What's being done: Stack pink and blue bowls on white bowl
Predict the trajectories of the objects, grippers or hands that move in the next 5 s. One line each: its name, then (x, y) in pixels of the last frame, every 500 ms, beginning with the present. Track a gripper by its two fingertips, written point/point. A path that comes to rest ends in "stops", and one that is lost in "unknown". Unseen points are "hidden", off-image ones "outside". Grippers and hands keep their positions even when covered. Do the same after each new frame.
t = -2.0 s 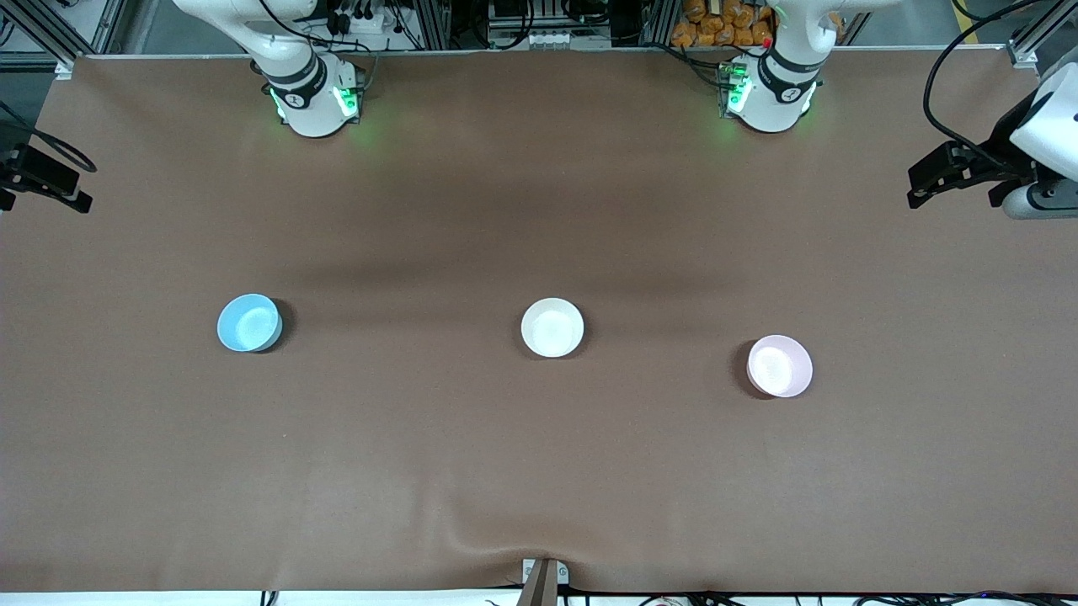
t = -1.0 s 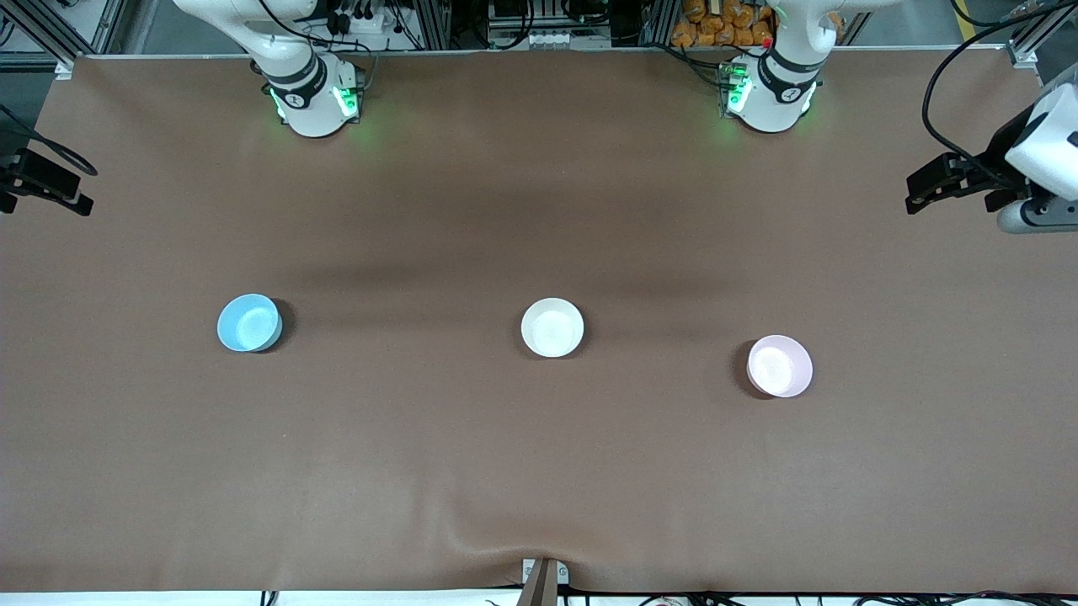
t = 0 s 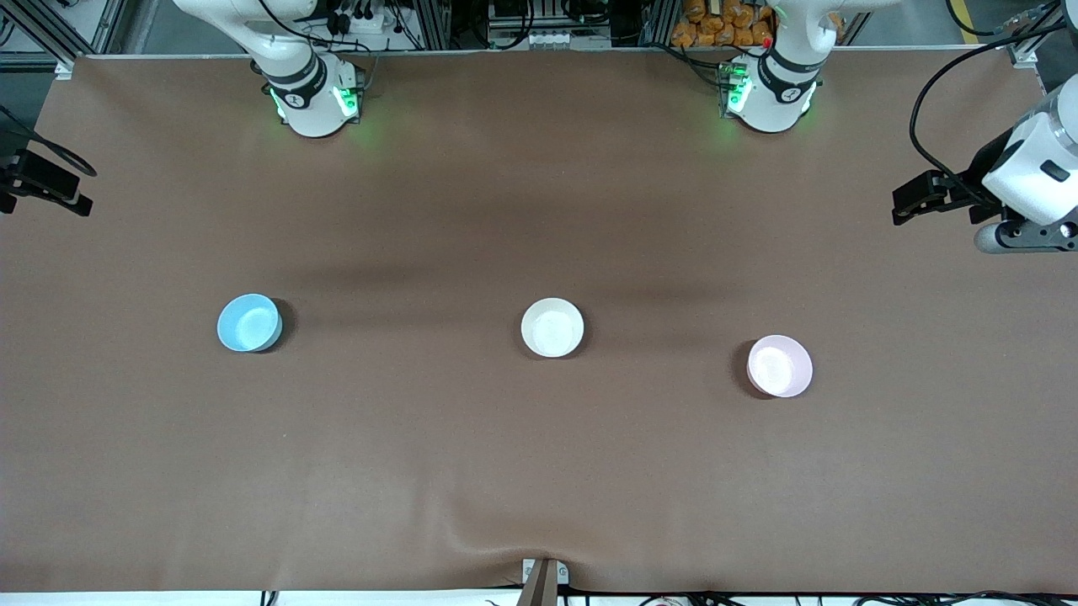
robot's left gripper: (897, 219)/(967, 217) (896, 219)/(966, 217) (895, 221)/(965, 219) (894, 223)/(963, 221) (888, 238)/(956, 235) (866, 300)/(927, 297) (820, 344)/(871, 342) (810, 359)/(856, 355) (800, 363)/(836, 360) (803, 363)/(824, 361) (799, 362)/(816, 361)

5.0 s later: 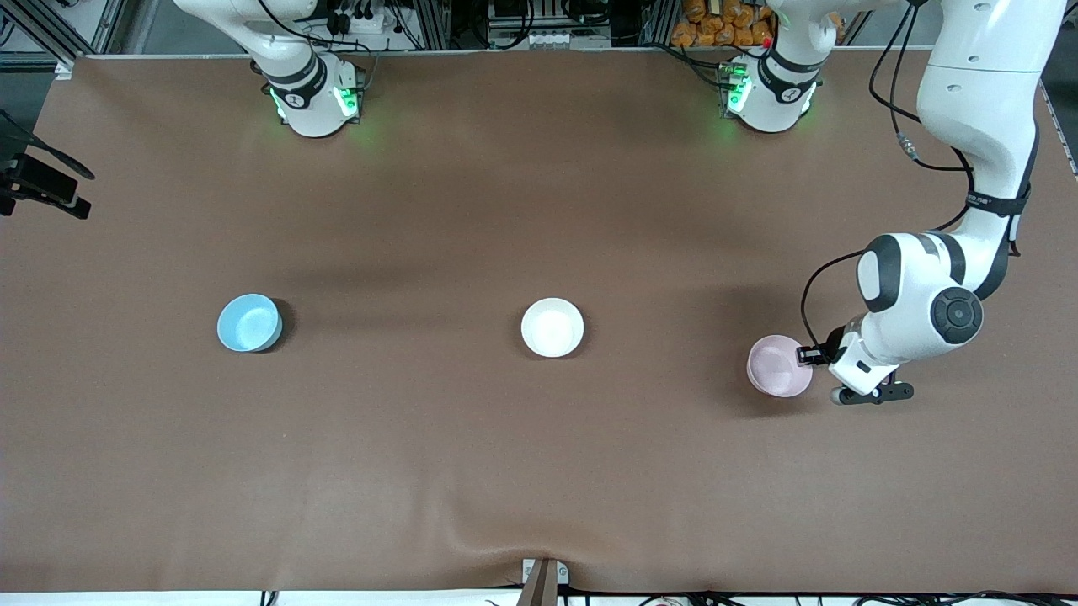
pink bowl: (780, 365) (778, 365) (766, 360) (720, 343) (643, 318) (578, 299) (559, 305) (553, 308) (550, 315) stops
robot's left gripper: (799, 362)/(816, 361) (804, 363)/(805, 363) (795, 360)/(796, 360) (748, 348)/(749, 348) (672, 320)/(673, 320) (601, 297)/(603, 297) (586, 306)/(587, 306) (583, 312)/(584, 312) (574, 315)/(575, 315) (573, 319)/(581, 319) (571, 342)/(613, 341)
robot's right gripper: (14, 209)/(85, 212) (14, 209)/(84, 212) (11, 208)/(82, 212) (11, 209)/(82, 212) (14, 211)/(84, 214) (21, 220)/(89, 225) (58, 261)/(115, 269) (105, 304)/(154, 309) (150, 312)/(193, 316) (180, 322)/(216, 325) (205, 322)/(221, 324)

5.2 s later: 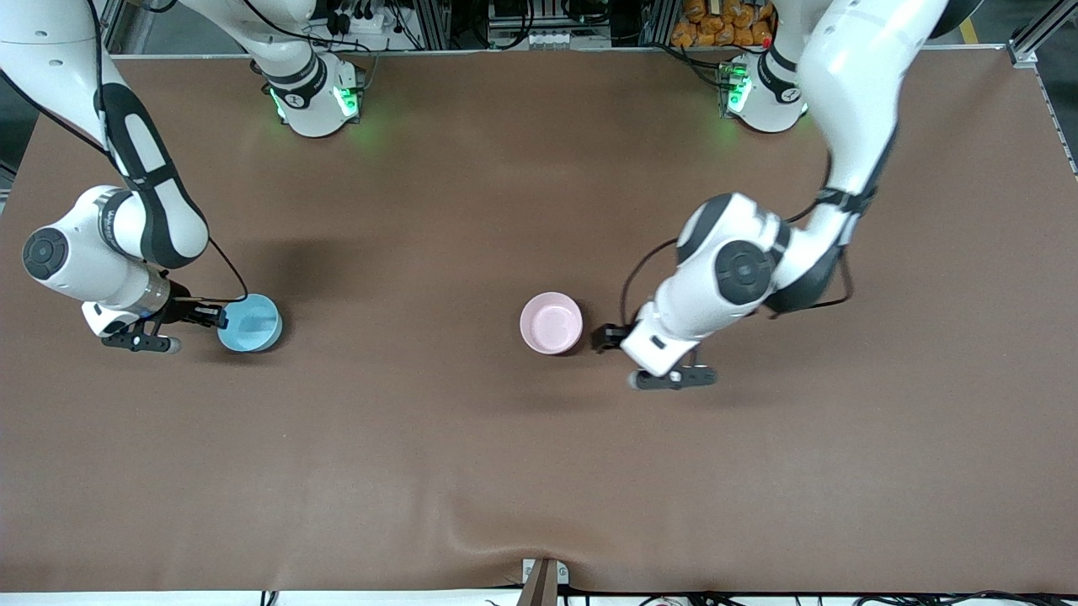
blue bowl: (249, 323) (260, 321) (329, 320) (438, 321) (524, 321) (539, 318) (554, 315) stops
robot's left gripper: (600, 348)/(648, 346) (729, 347)/(787, 341) (791, 285)/(856, 275) (846, 248)/(915, 233) (872, 244)/(943, 235) (919, 226)/(992, 220) (922, 226)/(993, 219) (935, 225)/(1006, 216) (942, 221)/(1014, 213) (937, 220)/(1009, 213) (933, 219)/(1005, 213)
robot's right gripper: (207, 322)/(222, 324) (225, 320)/(226, 320) (274, 312)/(275, 312) (418, 290)/(419, 291) (511, 310)/(512, 310) (527, 309)/(527, 309) (534, 298)/(535, 299) (526, 304)/(528, 305) (512, 299)/(538, 320) (402, 338)/(445, 363) (222, 365)/(274, 363)

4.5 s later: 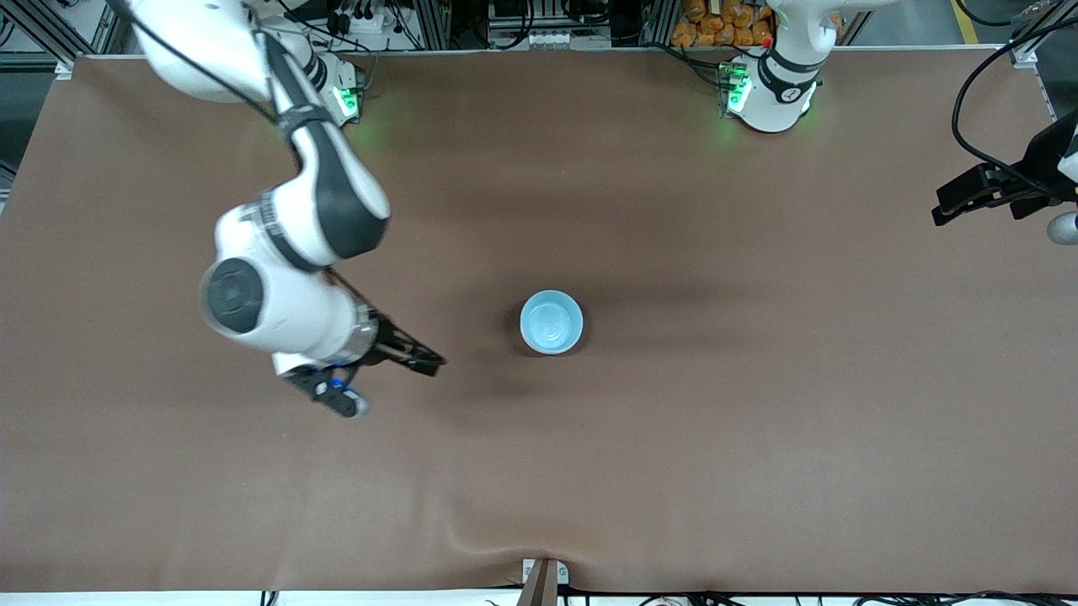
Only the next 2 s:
robot's right gripper: (393, 340)/(437, 364) (205, 364)/(257, 360) (83, 242)/(149, 240) (83, 192)/(149, 198) (59, 202)/(130, 210)

